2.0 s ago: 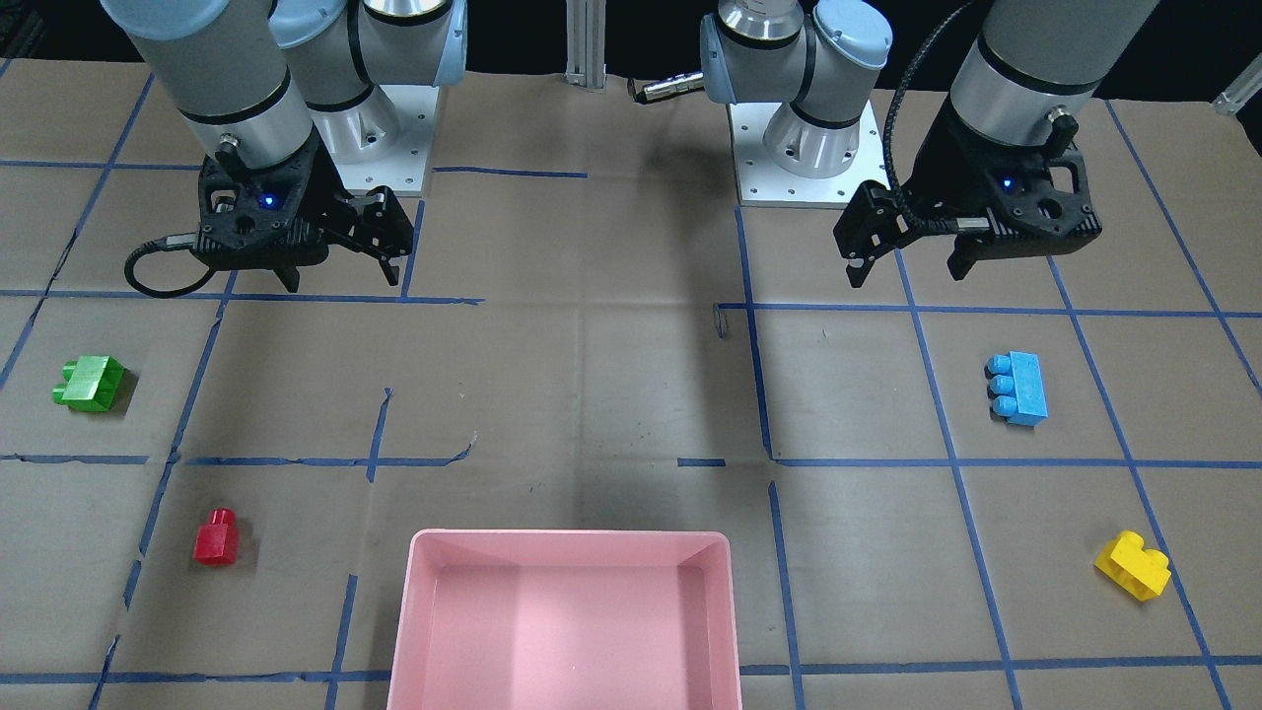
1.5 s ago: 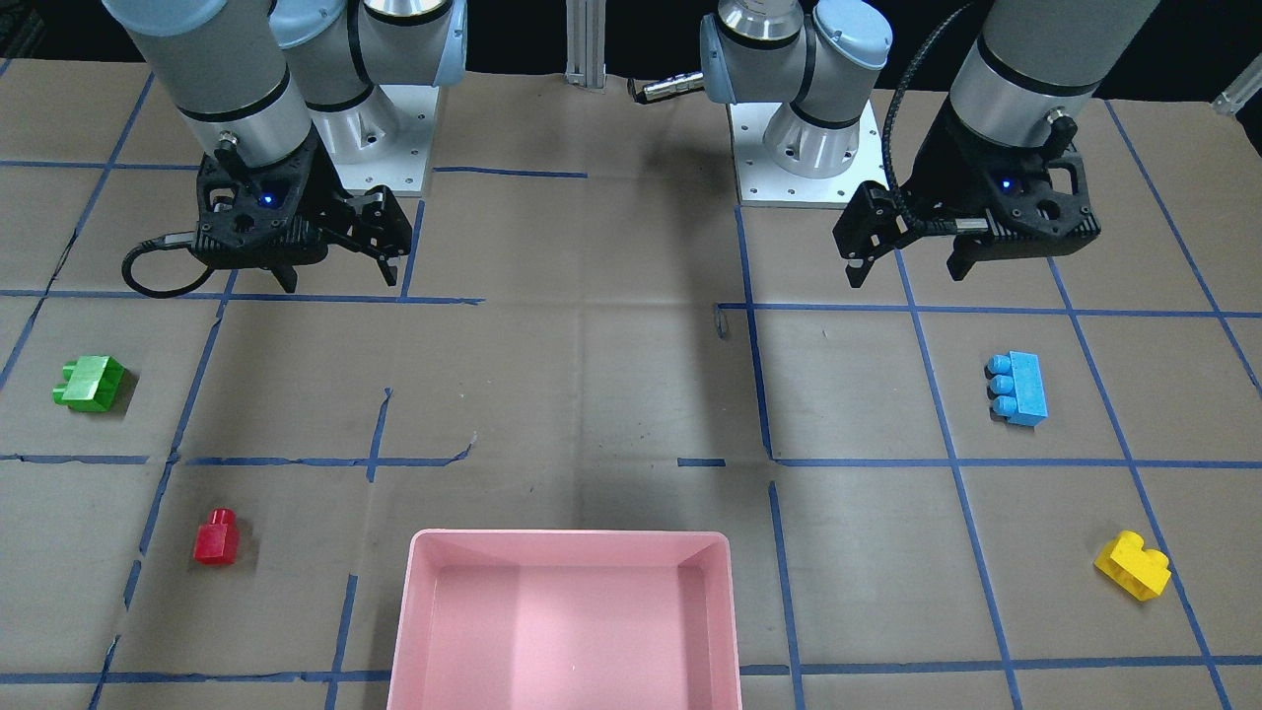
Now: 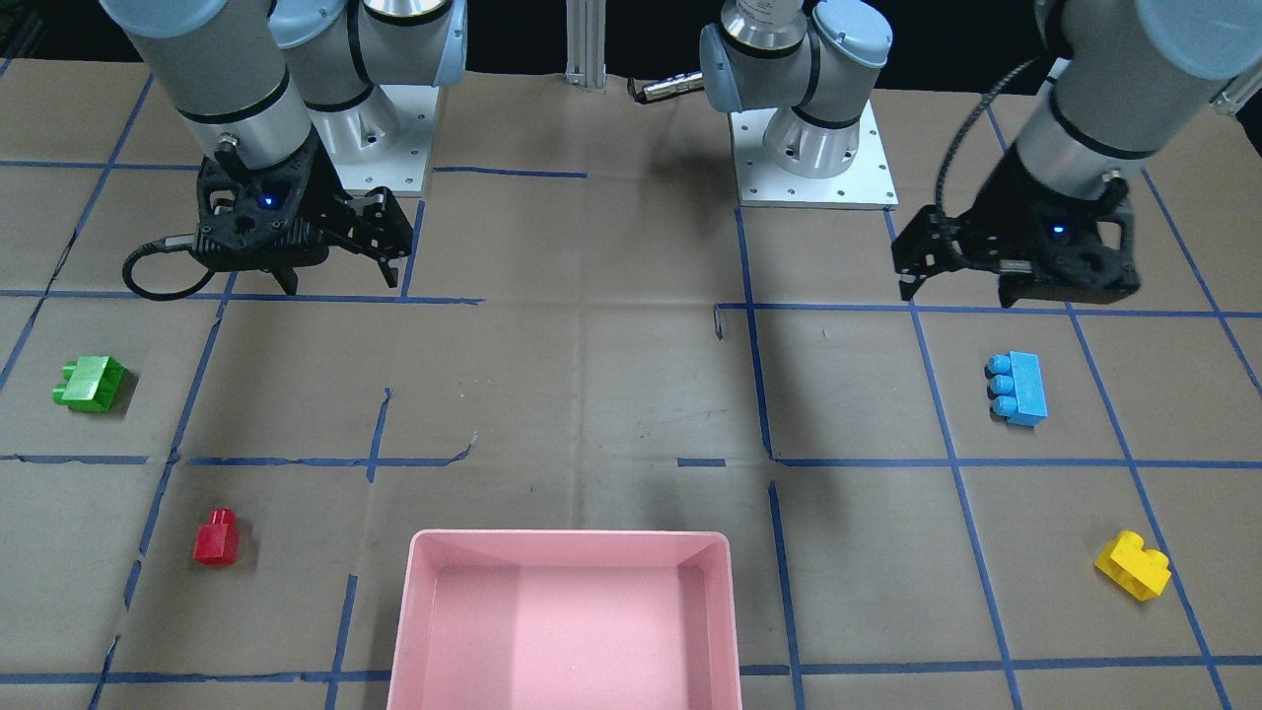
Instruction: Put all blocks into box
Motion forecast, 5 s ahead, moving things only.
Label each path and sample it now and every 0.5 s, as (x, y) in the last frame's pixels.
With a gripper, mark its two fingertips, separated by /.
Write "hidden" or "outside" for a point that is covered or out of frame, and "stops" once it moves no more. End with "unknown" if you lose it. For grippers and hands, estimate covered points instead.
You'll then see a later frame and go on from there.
green block: (89, 383) (89, 383) (89, 383) (89, 383) (89, 383) (89, 383) (89, 383) (88, 383) (87, 384) (83, 384) (63, 379)
blue block: (1018, 387) (1018, 387) (1018, 387) (1018, 387) (1018, 387) (1018, 387) (1018, 387) (1022, 388) (1030, 390) (1051, 390) (1125, 377)
robot's left gripper: (992, 301)/(902, 295) (1121, 294)/(1040, 283) (1146, 303)/(1072, 289) (1123, 350)/(1051, 338) (1087, 382)/(1022, 370) (1052, 387)/(990, 376) (1051, 404)/(988, 393) (1051, 406)/(992, 396) (1045, 407)/(1000, 400) (1067, 407)/(1023, 401) (1146, 395)/(1095, 387)
robot's right gripper: (395, 285)/(304, 292) (395, 284)/(303, 290) (334, 295)/(239, 305) (115, 319)/(11, 325) (49, 342)/outside (100, 369)/(23, 364) (117, 383)/(43, 380) (123, 387)/(50, 385) (120, 384)/(49, 382) (117, 387)/(55, 385) (98, 382)/(51, 381)

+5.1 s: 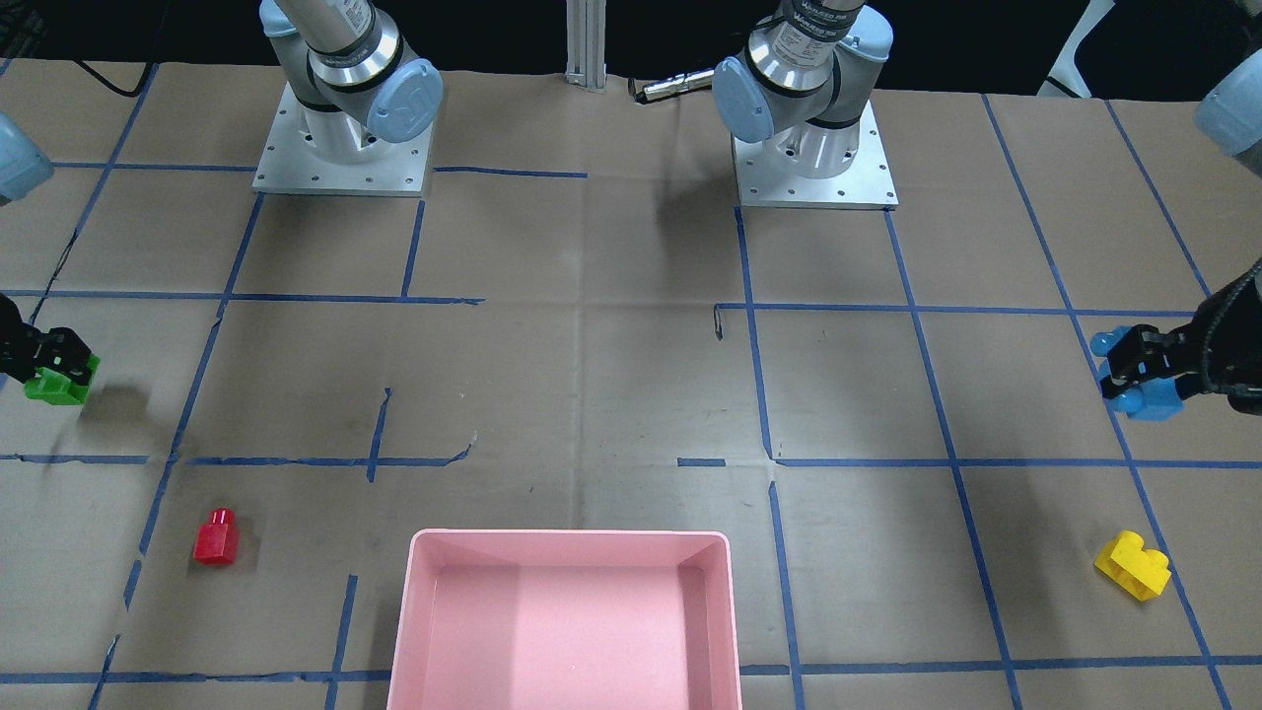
green block: (59, 379) hidden hidden (35, 523) (144, 574) (294, 612) (447, 650) (565, 679) (559, 680) stops
blue block: (1138, 375) (990, 511) (837, 613) (675, 636) (633, 694) stops
robot's left gripper: (1153, 401)/(1100, 394) (1088, 531)/(1027, 529) (850, 648)/(784, 654) (687, 662)/(626, 671) (688, 666)/(598, 680) (838, 623)/(733, 639) (1097, 538)/(1001, 547) (1236, 486)/(1158, 508) outside/(1230, 538) (1249, 521)/(1209, 572) (1194, 547)/(1157, 598)
robot's right gripper: (87, 383)/(38, 381) (12, 417)/outside (2, 483)/outside (99, 534)/(26, 550) (192, 569)/(118, 587) (376, 610)/(307, 630) (582, 654)/(519, 675) (619, 637)/(525, 671) (550, 621)/(454, 646) (321, 579)/(216, 600) (252, 531)/(162, 538)

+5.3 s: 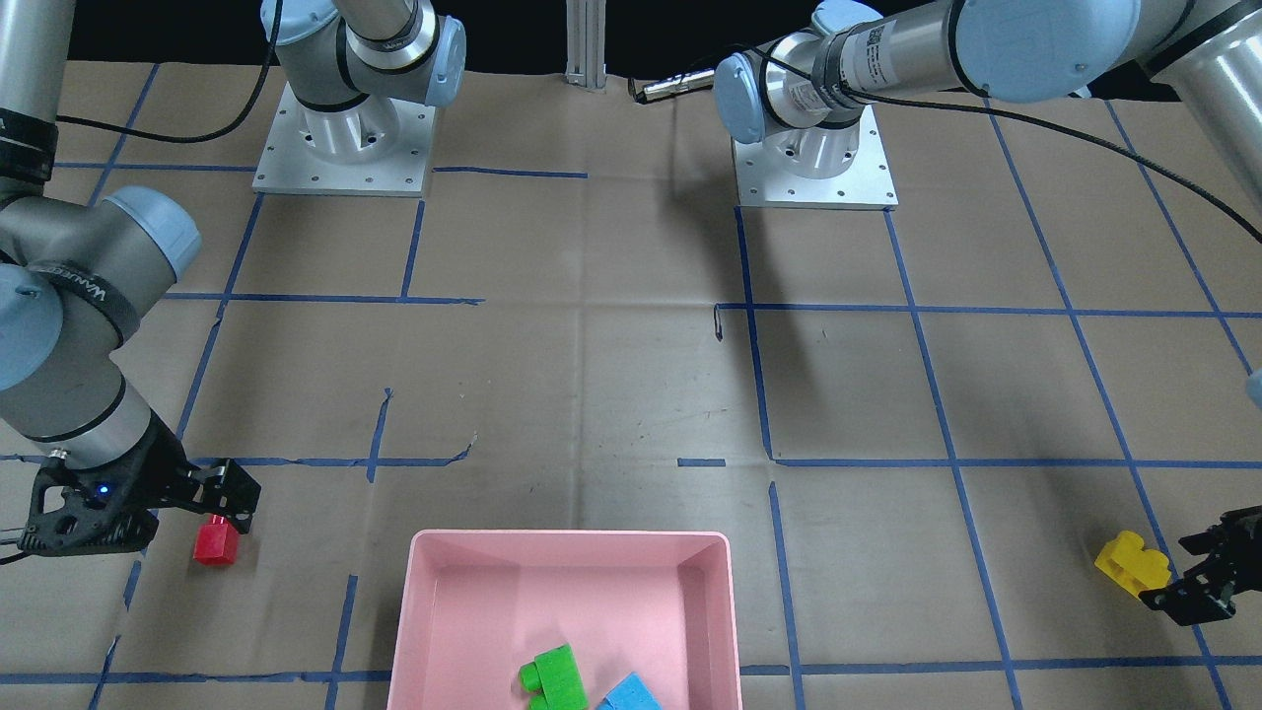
red block: (217, 536) (217, 536) (217, 536) (206, 540) (170, 551) (133, 563) (214, 577) (306, 591) (393, 608) (463, 641) (493, 667)
yellow block: (1132, 564) (1132, 564) (1132, 564) (1132, 568) (1133, 580) (1134, 593) (978, 627) (808, 663) (674, 681) (681, 624) (684, 596)
robot's left gripper: (1173, 545)/(1137, 594) (1148, 538)/(1112, 584) (1148, 540)/(1118, 578) (1151, 545)/(1127, 576) (1204, 555)/(1174, 584) (1175, 580)/(1124, 600) (935, 602)/(874, 611) (749, 625)/(689, 629) (724, 672)/(641, 677) (773, 649)/(672, 657) (905, 532)/(804, 535)
robot's right gripper: (247, 531)/(163, 536) (261, 542)/(182, 546) (265, 543)/(196, 546) (249, 547)/(212, 549) (214, 557)/(182, 558) (167, 571)/(131, 573) (259, 582)/(221, 587) (354, 591)/(320, 597) (419, 609)/(387, 613) (474, 639)/(439, 640) (504, 640)/(423, 641)

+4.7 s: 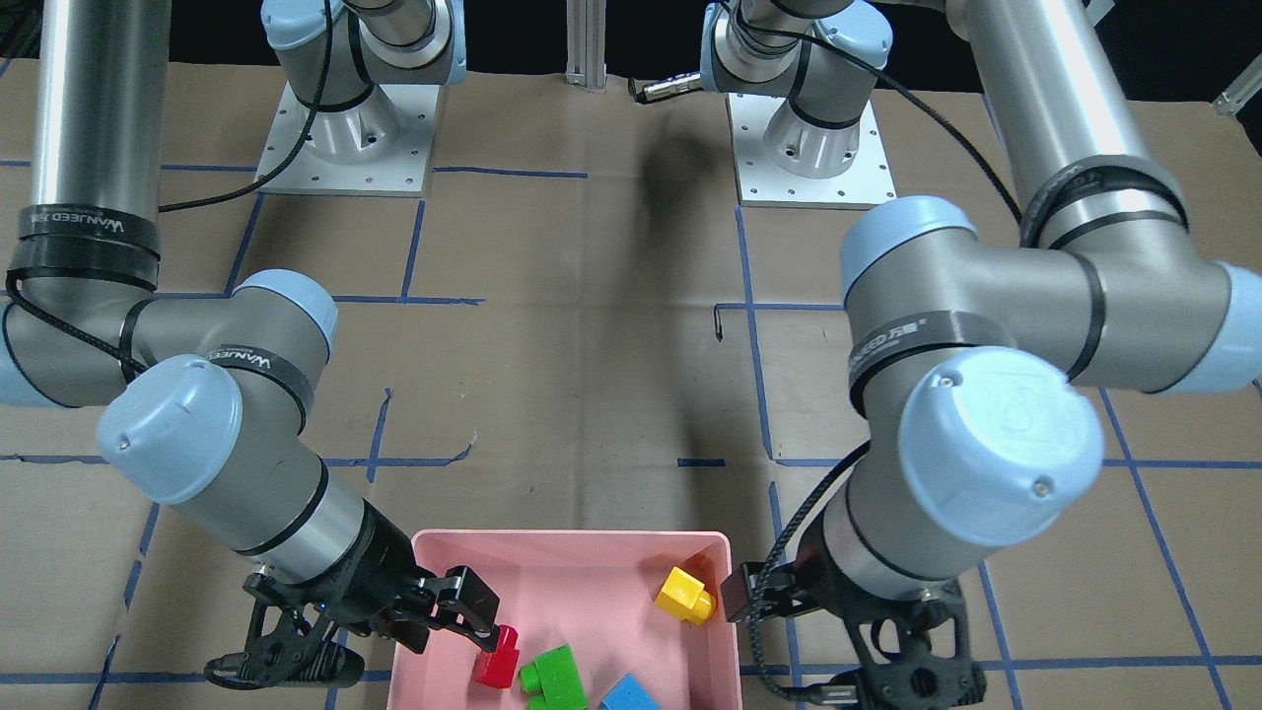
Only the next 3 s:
red block: (497, 657) (490, 677) (485, 690) stops
robot's left gripper: (850, 601)/(750, 610) (922, 438)/(820, 435) (924, 318)/(830, 313) (922, 299)/(828, 295) stops
robot's right gripper: (495, 642)/(436, 643) (502, 638)/(421, 640) (425, 584)/(336, 590) (377, 344)/(283, 356) (382, 225)/(289, 232) (393, 212)/(298, 214) (404, 217)/(311, 221)

